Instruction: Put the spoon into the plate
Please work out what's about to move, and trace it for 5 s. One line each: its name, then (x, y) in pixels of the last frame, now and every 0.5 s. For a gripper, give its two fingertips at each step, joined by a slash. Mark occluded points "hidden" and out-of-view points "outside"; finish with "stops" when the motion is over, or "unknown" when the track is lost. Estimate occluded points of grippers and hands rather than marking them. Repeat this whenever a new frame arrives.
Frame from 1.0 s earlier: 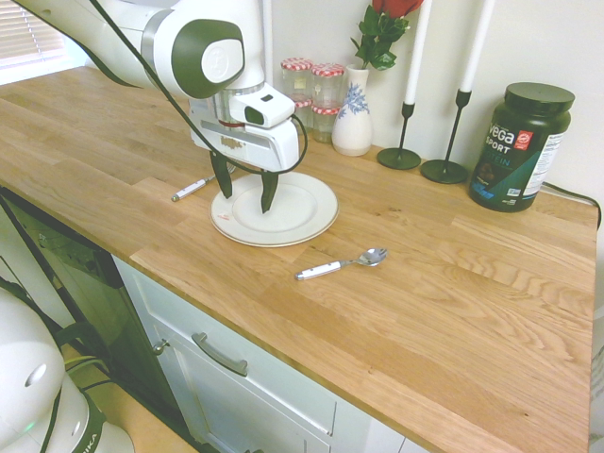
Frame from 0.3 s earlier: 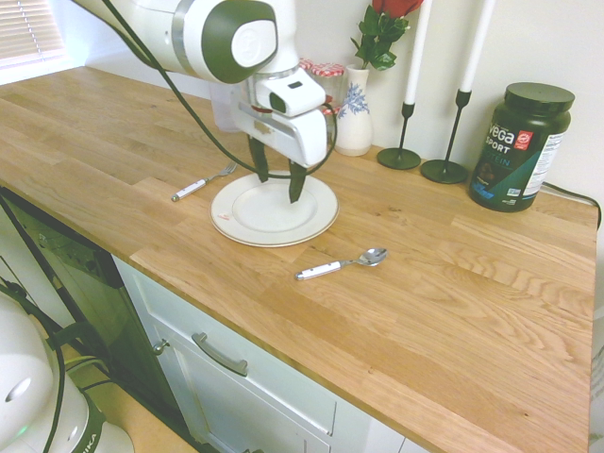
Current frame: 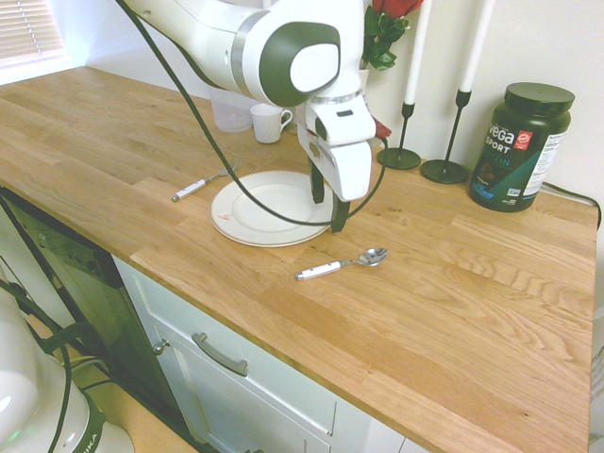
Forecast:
spoon with white handle: (342, 264) (342, 264) (342, 264) (342, 265) (342, 265) (343, 258) (325, 218) (271, 172) (272, 179) (272, 186) (273, 193)
robot gripper: (318, 203)/(336, 232) (326, 241)/(338, 275) (319, 253)/(330, 287) (321, 258)/(330, 283) (323, 264)/(329, 278) (324, 260)/(328, 268) (308, 220)/(314, 227) (262, 178)/(270, 182) (262, 185)/(270, 188) (262, 192)/(271, 195) (263, 200)/(271, 203)

